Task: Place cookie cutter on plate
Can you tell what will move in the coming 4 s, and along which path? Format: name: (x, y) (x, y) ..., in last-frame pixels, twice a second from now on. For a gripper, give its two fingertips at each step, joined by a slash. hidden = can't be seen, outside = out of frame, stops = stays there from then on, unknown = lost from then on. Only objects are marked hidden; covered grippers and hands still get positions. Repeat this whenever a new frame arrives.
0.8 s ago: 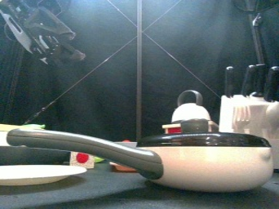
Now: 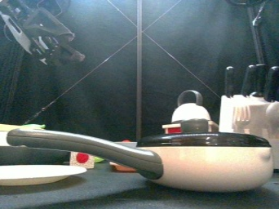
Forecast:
metal cookie cutter with handle: hidden (269, 76) (220, 67) (191, 79) (176, 87) (172, 94) (160, 114) (158, 129) (161, 137)
right gripper: outside outside (228, 44)/(234, 44) (199, 62)/(204, 64) (183, 74)/(187, 75) (176, 80)/(180, 81) (162, 100)/(167, 100) (162, 114)/(167, 115) (164, 123)/(169, 123)

